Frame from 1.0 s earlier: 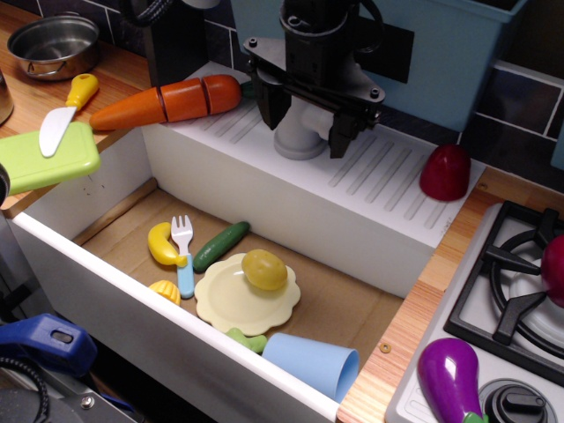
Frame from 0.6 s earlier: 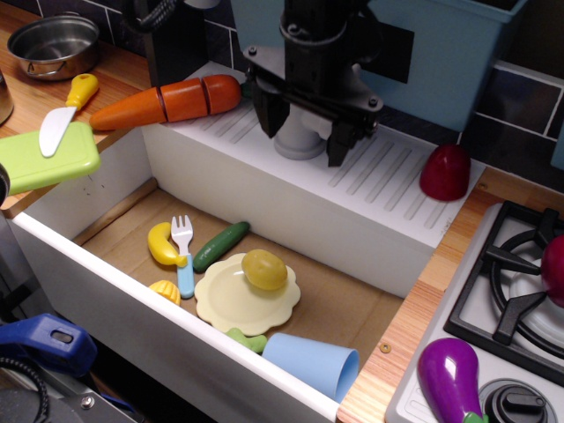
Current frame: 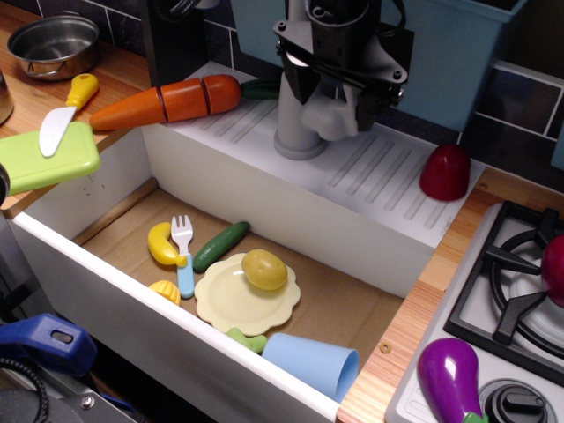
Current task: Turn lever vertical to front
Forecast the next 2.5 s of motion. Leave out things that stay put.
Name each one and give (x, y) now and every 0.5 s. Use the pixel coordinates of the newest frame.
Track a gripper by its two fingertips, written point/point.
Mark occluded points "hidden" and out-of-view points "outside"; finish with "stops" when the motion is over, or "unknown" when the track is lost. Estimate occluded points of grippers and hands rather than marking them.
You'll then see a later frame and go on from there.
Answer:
gray faucet lever: (335, 111) (335, 111) (335, 111) (332, 117) (328, 126) (327, 128)
black robot gripper: (302, 104)/(364, 131) (328, 87)/(381, 111) (337, 90)/(360, 98) (318, 123)/(339, 129) (308, 151)/(330, 155) (305, 173)/(325, 177)

